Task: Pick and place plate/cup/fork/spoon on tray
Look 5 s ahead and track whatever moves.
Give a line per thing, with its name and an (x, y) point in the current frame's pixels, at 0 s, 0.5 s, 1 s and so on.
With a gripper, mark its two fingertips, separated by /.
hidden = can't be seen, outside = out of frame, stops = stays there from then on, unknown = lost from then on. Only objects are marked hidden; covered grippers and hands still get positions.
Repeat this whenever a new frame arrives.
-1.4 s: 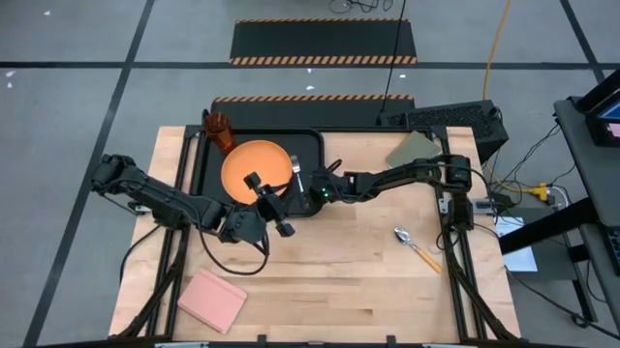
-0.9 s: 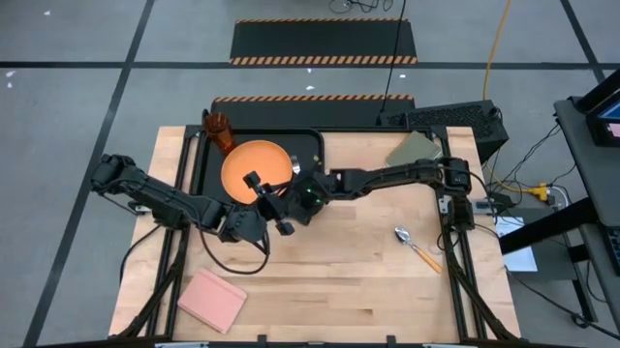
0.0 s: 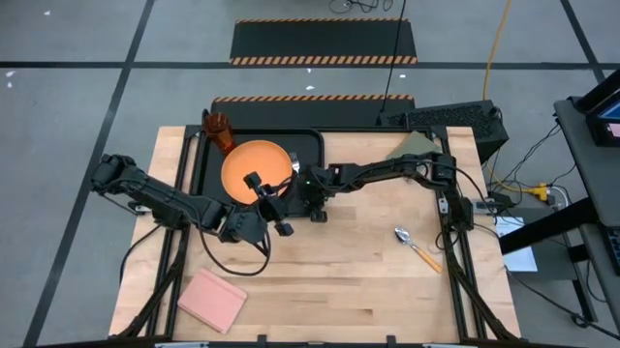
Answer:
robot's left gripper: (290, 182)/(296, 191) (290, 181)/(296, 190) (290, 182)/(296, 191) (291, 182)/(296, 191) (291, 183)/(297, 191) (291, 183)/(297, 191) (291, 183)/(297, 192) (291, 184)/(297, 192) (292, 183)/(297, 192) (293, 193)/(298, 203) (291, 217)/(295, 227)
robot's right gripper: (303, 203)/(303, 200) (297, 201)/(297, 199) (303, 197)/(303, 195) (304, 200)/(304, 198) (300, 201)/(300, 198) (299, 198)/(299, 196) (298, 196)/(298, 193) (303, 174)/(303, 172) (304, 167)/(305, 165) (322, 200)/(323, 197) (356, 239)/(357, 236)

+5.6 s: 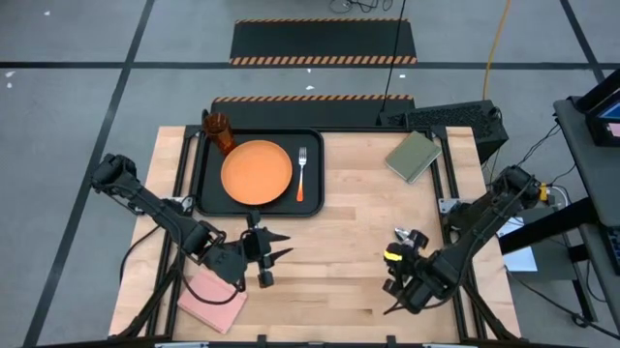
spoon with light orange handle: (417, 249) (417, 249) hidden hidden (417, 249) (408, 251) (381, 248) (347, 225) (325, 193) (315, 171) (314, 160)
robot's left gripper: (290, 238)/(293, 249) (293, 239)/(295, 250) (296, 231)/(298, 241) (297, 229)/(299, 239) (297, 229)/(300, 239) (298, 230)/(301, 240) (299, 230)/(301, 240) (298, 234)/(300, 244) (293, 225)/(296, 234) (275, 205)/(280, 214) (272, 193)/(278, 202)
robot's right gripper: (386, 258)/(389, 253) (402, 260)/(407, 248) (420, 250)/(427, 240) (415, 250)/(421, 240) (412, 252)/(418, 243) (413, 248)/(414, 247) (381, 245)/(381, 244) (344, 224)/(345, 223) (322, 193)/(323, 192) (313, 166)/(314, 165) (299, 157)/(300, 157)

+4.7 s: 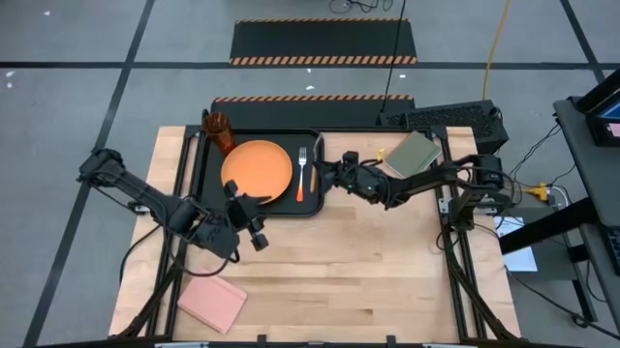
robot's left gripper: (272, 198)/(277, 207) (272, 195)/(278, 204) (272, 198)/(277, 207) (272, 198)/(277, 207) (272, 198)/(277, 207) (273, 201)/(278, 210) (274, 201)/(278, 210) (273, 202)/(278, 211) (268, 211)/(272, 221) (275, 214)/(278, 225) (275, 205)/(278, 214)
robot's right gripper: (313, 161)/(314, 161) (298, 155)/(300, 155) (313, 153)/(315, 153) (310, 165)/(312, 165) (311, 169)/(312, 169) (313, 167)/(315, 167) (313, 168)/(317, 168) (301, 172)/(304, 170) (324, 209)/(325, 204) (356, 215)/(356, 211) (371, 215)/(371, 215)

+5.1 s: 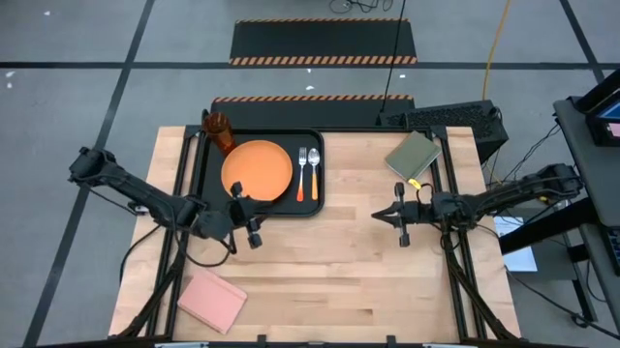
robot's left gripper: (273, 203)/(277, 212) (264, 206)/(264, 206) (259, 207)/(259, 208) (258, 207)/(258, 209) stops
robot's right gripper: (372, 216)/(372, 216) (375, 220)/(375, 220) (377, 219)/(377, 219) (377, 219)/(377, 219) (379, 221)/(379, 221) (386, 220)/(386, 220) (391, 213)/(391, 213) (388, 205)/(388, 205) stops

